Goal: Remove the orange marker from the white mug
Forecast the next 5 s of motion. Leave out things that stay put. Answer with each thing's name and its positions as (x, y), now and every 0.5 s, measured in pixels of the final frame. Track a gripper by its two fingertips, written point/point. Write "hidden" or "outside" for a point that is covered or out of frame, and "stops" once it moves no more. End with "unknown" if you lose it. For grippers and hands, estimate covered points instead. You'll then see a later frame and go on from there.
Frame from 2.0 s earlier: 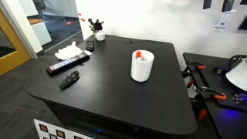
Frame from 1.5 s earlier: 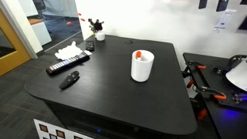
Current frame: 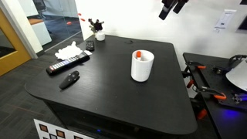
gripper: (174, 12)/(162, 17) (172, 17)/(160, 23) (173, 18)/(156, 21) (173, 24)/(155, 26) (167, 30)/(150, 35) (156, 40)/(138, 45) (148, 47)/(135, 51) (144, 50)/(132, 53) (142, 52)/(133, 54) (142, 52)/(133, 55) (142, 53)/(135, 55)

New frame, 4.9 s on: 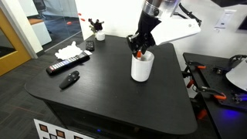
orange marker: (139, 64) (139, 64) (139, 64) (139, 64) (139, 64) (139, 65) (139, 61) (141, 53) (141, 43) (141, 21) (142, 17)
gripper: (142, 53)/(134, 55) (143, 53)/(135, 56) (142, 53)/(135, 55) (143, 54)/(136, 57) (141, 56)/(134, 58) (140, 56)/(135, 59) (139, 57)/(137, 59) (145, 53)/(142, 55) (145, 33)/(142, 34) (146, 6)/(143, 5) (146, 6)/(143, 6)

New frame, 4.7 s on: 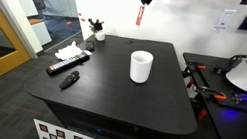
orange marker: (141, 13) (143, 21) (142, 25) (140, 25) (135, 19) (133, 20) (131, 30) (126, 41) (120, 49) (119, 53) (116, 57)
gripper: (146, 2)/(143, 1) (146, 12)/(143, 12) (144, 17)/(141, 17) (142, 16)/(139, 16) (133, 7)/(131, 7) (133, 10)/(131, 11) (129, 23)/(128, 23) (125, 34)/(124, 35) (118, 42)/(116, 43) (115, 47)/(114, 49) (115, 48)/(114, 51)

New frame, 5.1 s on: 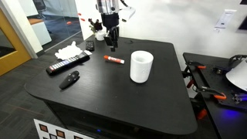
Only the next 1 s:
gripper: (116, 48)/(113, 51) (116, 35)/(110, 41) (123, 10)/(117, 14)

